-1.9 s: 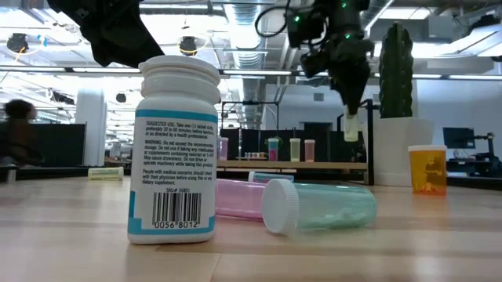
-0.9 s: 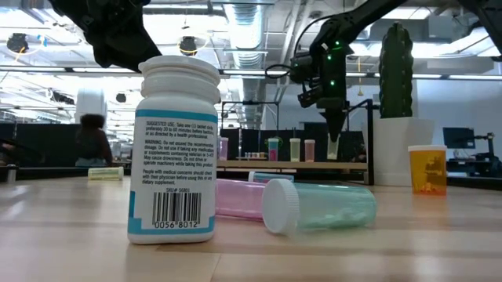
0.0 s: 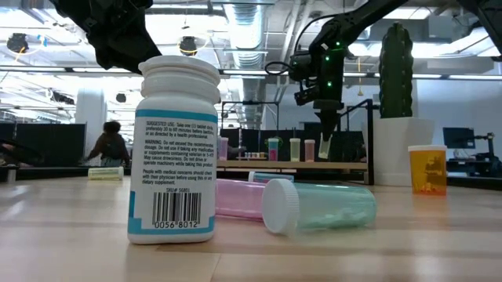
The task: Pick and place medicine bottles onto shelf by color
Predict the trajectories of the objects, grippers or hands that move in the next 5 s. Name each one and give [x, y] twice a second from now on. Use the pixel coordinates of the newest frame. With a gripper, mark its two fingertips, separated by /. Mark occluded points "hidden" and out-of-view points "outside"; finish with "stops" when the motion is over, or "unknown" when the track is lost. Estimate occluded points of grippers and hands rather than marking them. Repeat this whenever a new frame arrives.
robot's right gripper: [326, 141]/[327, 139] [324, 141]/[325, 139] [329, 141]/[329, 140] [333, 142]/[332, 140] [333, 141]/[331, 140] [333, 141]/[332, 140] [333, 142]/[332, 140] [332, 146]/[331, 145] [332, 147]/[331, 144] [333, 132]/[332, 129] [350, 119]/[349, 119]

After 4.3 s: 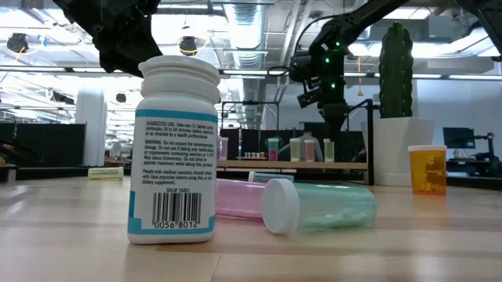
robot's left gripper: [166, 84]/[171, 78] [166, 84]/[171, 78] [164, 84]/[169, 76] [165, 80]/[168, 72] [167, 76]/[169, 67] [166, 77]/[168, 65] [166, 73]/[167, 60] [166, 73]/[167, 61] [165, 73]/[166, 60] [160, 69]/[159, 55] [162, 69]/[162, 57]
robot's right gripper: [332, 140]/[331, 136] [341, 123]/[341, 121] [355, 105]/[353, 108] [448, 88]/[454, 93] outside outside outside outside [500, 130]/[495, 138] [352, 110]/[356, 114] [337, 121]/[341, 121]

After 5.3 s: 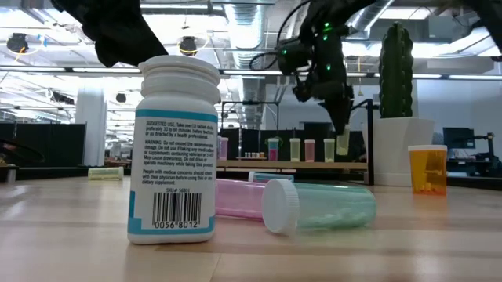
pale yellow pill bottle: [343, 140] [340, 145] [336, 148] stops
robot's left gripper: [166, 72]/[168, 63] [170, 85]/[174, 77] [172, 88]/[176, 80] [172, 88]/[177, 81] [172, 88]/[177, 81] [171, 90]/[175, 83] [168, 92]/[173, 85] [169, 91]/[173, 84] [169, 92]/[175, 83] [178, 87]/[185, 77] [177, 87]/[182, 77]
robot's right gripper: [343, 134]/[345, 133] [341, 143]/[341, 141] [338, 145]/[339, 143] [340, 145]/[340, 142] [337, 125]/[338, 123] [325, 109]/[326, 108] [351, 84]/[349, 86] [418, 107]/[414, 104] [411, 118]/[408, 115] [448, 141]/[440, 139] [417, 137]/[422, 139]

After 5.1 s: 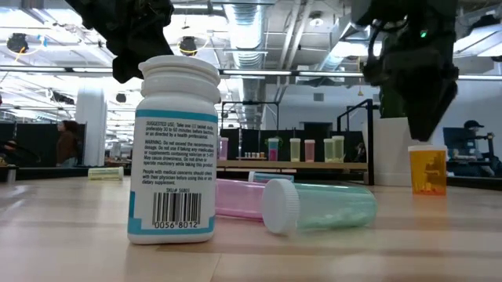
orange pill bottle: [428, 170] [431, 169] [432, 167] [431, 168] [425, 169] [419, 171] [413, 174] [411, 176] [421, 177] [417, 171] [363, 136]
robot's right gripper: [416, 141]/[425, 142] [421, 151]/[430, 149] [420, 152]/[429, 150] [413, 142]/[423, 141] [408, 135]/[417, 135] [416, 138]/[421, 138] [421, 150]/[425, 150] [437, 151]/[416, 147] [435, 162]/[401, 156] [450, 185]/[413, 178] [427, 185]/[408, 181]

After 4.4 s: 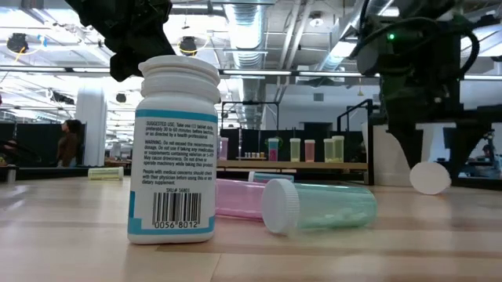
orange pill bottle: [428, 178] [374, 143] [319, 107] [278, 75] [259, 47] [247, 22] [245, 10] [246, 11] [250, 43] [250, 87] [249, 137]
robot's left gripper: [177, 85]/[182, 74] [177, 85]/[183, 75] [181, 82]/[186, 73] [215, 32]/[220, 20] [226, 27]/[233, 8] [241, 8]/outside [242, 5]/outside outside [244, 20]/[251, 8] [251, 82]/[263, 76] [243, 128]/[257, 125]
robot's right gripper: [453, 181]/[414, 174] [433, 185]/[411, 181] [363, 145]/[352, 144] [265, 60]/[266, 67] [255, 42]/[258, 51] [244, 14]/[247, 25] [241, 1]/[244, 12] [243, 3]/[246, 17] [284, 31]/[286, 45] [300, 73]/[304, 81] [294, 95]/[299, 101]

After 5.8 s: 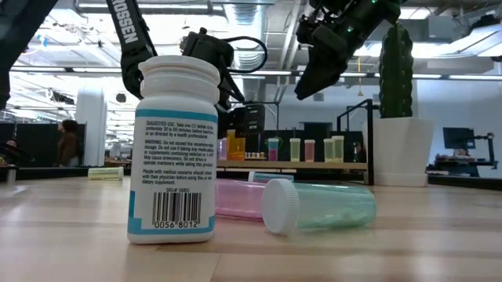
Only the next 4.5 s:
robot's left gripper: [229, 135]/[245, 134] [227, 135]/[247, 135] [237, 107]/[258, 107] [244, 63]/[260, 52] [155, 98]/[164, 85] [83, 100]/[85, 84] [66, 95]/[68, 77] [69, 94]/[70, 77] [72, 94]/[74, 77] [79, 93]/[83, 78]
robot's right gripper: [295, 93]/[298, 99] [300, 97]/[304, 103] [323, 82]/[324, 91] [327, 81]/[324, 92] [284, 98]/[289, 108] [261, 142]/[268, 145] [252, 164]/[260, 164] [255, 173]/[263, 171] [257, 194]/[264, 190] [254, 191]/[261, 187]

